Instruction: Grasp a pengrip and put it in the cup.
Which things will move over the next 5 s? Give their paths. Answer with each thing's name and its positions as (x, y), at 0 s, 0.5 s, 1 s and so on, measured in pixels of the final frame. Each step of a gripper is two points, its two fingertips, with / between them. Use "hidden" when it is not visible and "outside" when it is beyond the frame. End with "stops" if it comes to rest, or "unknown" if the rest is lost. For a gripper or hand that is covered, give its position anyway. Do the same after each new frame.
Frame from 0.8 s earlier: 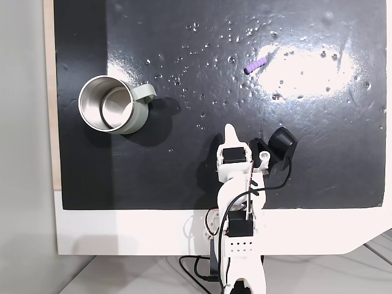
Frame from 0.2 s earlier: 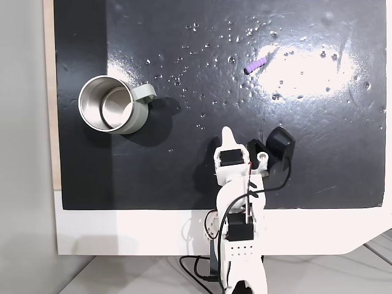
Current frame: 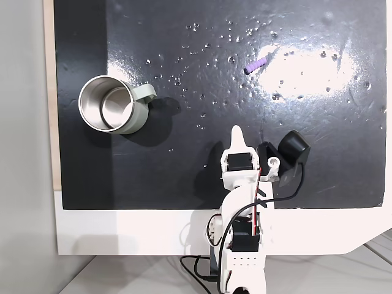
gripper: (242, 127)/(242, 127) (283, 103)/(283, 102) (275, 90)/(276, 76) (275, 77)/(275, 62) (271, 69)/(268, 54) (264, 67)/(261, 54) (257, 70)/(256, 67) (251, 78)/(251, 77) (195, 86)/(194, 85) (133, 83)/(132, 83) (103, 94)/(102, 94)

